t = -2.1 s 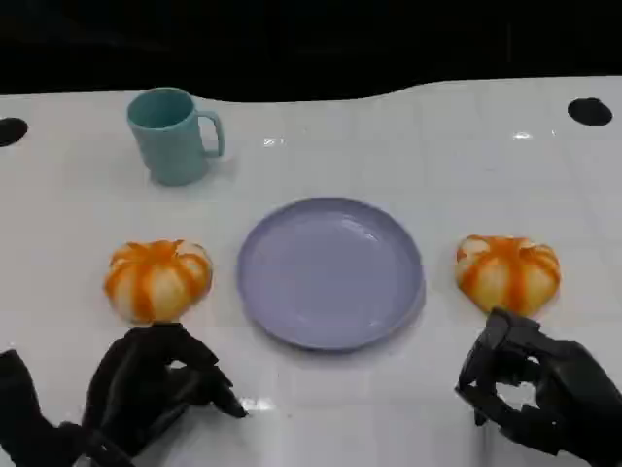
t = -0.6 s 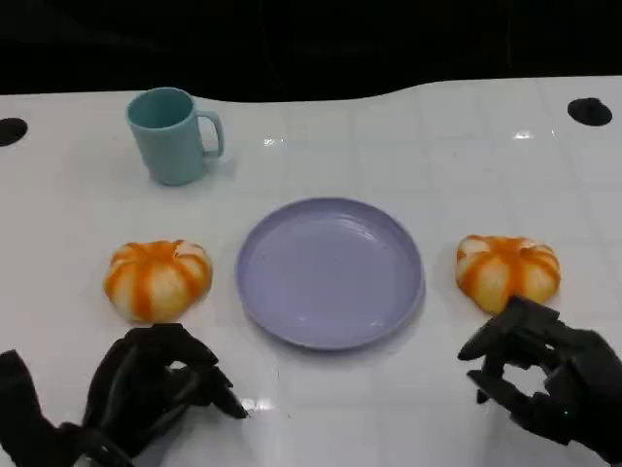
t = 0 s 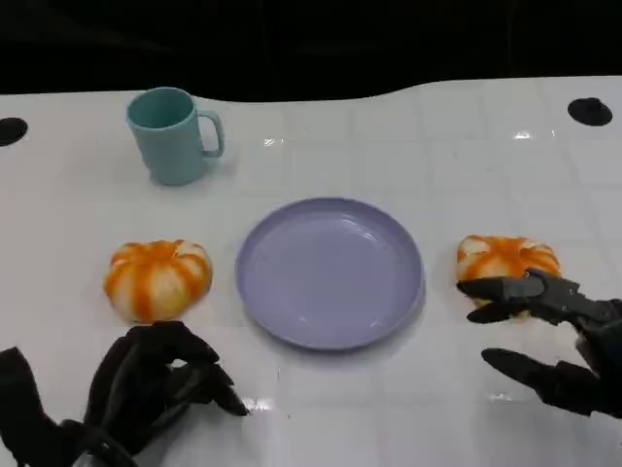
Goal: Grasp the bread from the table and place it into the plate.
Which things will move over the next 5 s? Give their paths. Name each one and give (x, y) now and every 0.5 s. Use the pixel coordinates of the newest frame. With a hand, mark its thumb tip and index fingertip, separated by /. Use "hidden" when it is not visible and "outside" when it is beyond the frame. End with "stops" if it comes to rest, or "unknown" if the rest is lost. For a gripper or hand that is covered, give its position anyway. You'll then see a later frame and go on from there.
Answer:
orange-striped bread roll: (507, 275) (507, 275) (507, 275) (507, 275) (507, 275) (505, 273) (503, 267) (505, 262) (507, 257) (488, 236) (431, 210)
hand on the right: (483, 353)/(458, 286) (503, 345)/(470, 259) (521, 345)/(473, 247) (516, 334)/(463, 243) (513, 325)/(457, 242) (511, 322)/(458, 245) (500, 311)/(456, 242) (496, 303)/(462, 243) (496, 298)/(467, 241) (476, 278)/(448, 224) (424, 253)/(391, 201)

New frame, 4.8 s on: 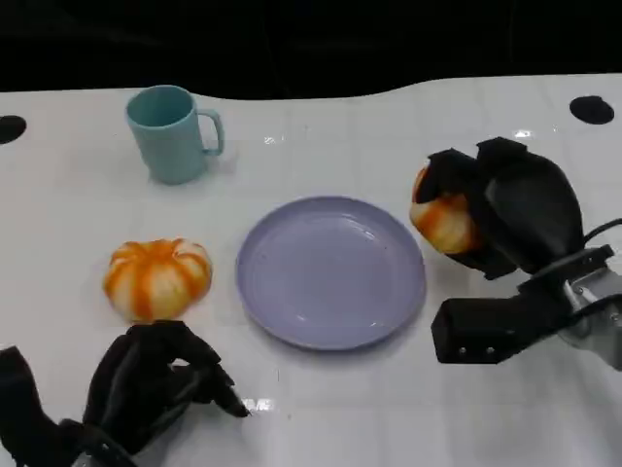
orange-striped bread roll: (457, 210) (392, 210) (352, 233) (335, 252) (333, 268) (331, 277) stops
hand on the right: (446, 253)/(417, 199) (391, 254)/(352, 204) (358, 283)/(312, 232) (341, 294)/(294, 232) (333, 293)/(291, 214) (334, 292)/(292, 202) (364, 311)/(315, 219) (395, 338)/(352, 259) (429, 377)/(412, 334) (448, 403)/(449, 387) (447, 404)/(451, 398)

